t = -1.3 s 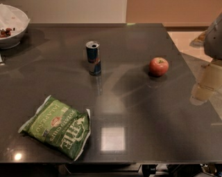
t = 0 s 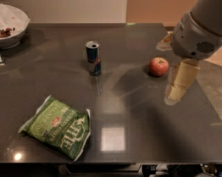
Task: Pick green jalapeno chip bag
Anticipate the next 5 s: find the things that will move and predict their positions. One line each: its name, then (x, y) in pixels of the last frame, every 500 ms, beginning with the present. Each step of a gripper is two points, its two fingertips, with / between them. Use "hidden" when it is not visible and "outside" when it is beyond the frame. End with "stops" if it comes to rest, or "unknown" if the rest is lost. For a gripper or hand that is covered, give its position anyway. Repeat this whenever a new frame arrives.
green jalapeno chip bag: (58, 127) (58, 127) (58, 127) (58, 127) (58, 127) (58, 127) (58, 127) (58, 126) (61, 121) (68, 114) (73, 100)
robot gripper: (170, 103)/(158, 47) (145, 113)/(136, 58) (121, 123)/(115, 68) (100, 134)/(97, 79) (87, 146)/(84, 92) (76, 156)/(74, 103) (72, 155)/(71, 109) (70, 148)/(70, 116) (72, 138)/(72, 123) (79, 126)/(78, 116) (86, 111)/(84, 102)

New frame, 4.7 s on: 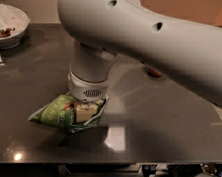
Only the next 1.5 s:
green jalapeno chip bag: (70, 111) (74, 93) (76, 75) (78, 63)
robot gripper: (82, 122)/(80, 113) (88, 104)/(86, 95) (93, 85)/(90, 77) (95, 73)/(92, 66)

